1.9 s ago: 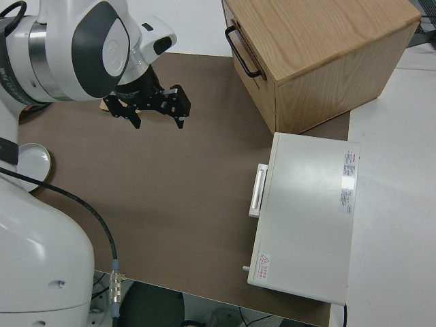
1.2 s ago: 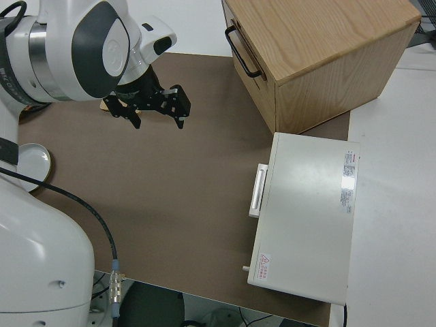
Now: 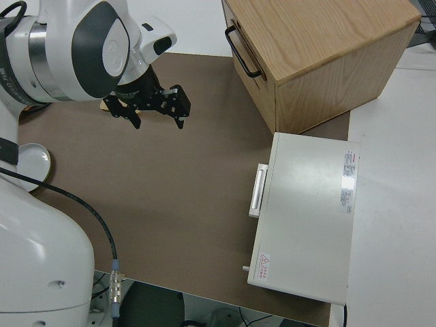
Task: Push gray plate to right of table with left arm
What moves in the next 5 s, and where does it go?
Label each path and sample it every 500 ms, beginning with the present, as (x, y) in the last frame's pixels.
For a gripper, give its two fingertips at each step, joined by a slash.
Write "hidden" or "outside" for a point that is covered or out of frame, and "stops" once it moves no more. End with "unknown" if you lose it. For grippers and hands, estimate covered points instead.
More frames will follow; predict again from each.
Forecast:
gray plate: (29, 168) (29, 168) (29, 168) (29, 168) (29, 168) (29, 168) (29, 168) (29, 168) (34, 169) (39, 170) (51, 173)
left gripper: outside outside outside outside outside (12, 167)/(5, 168) (11, 167)/(6, 169) (12, 168)/(8, 169) (16, 169)/(12, 170) (21, 170)/(17, 171) (32, 173)/(29, 173)

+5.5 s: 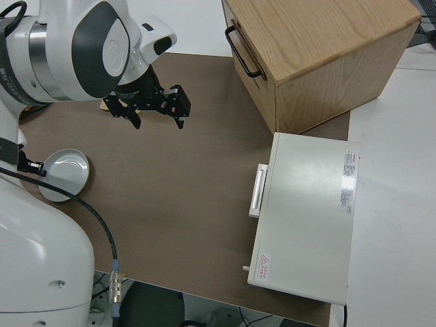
gray plate: (64, 175) (84, 178) (104, 181) (123, 183) (142, 185) (156, 187) (159, 187) stops
left gripper: (45, 176)/(41, 176) (64, 179)/(60, 179) (83, 183)/(79, 182) (101, 186)/(97, 186) (119, 189)/(115, 189) (133, 192)/(129, 191) (141, 191)/(130, 192) (144, 187)/(124, 191) (134, 181)/(108, 184) (114, 172)/(88, 173) (94, 164)/(68, 163)

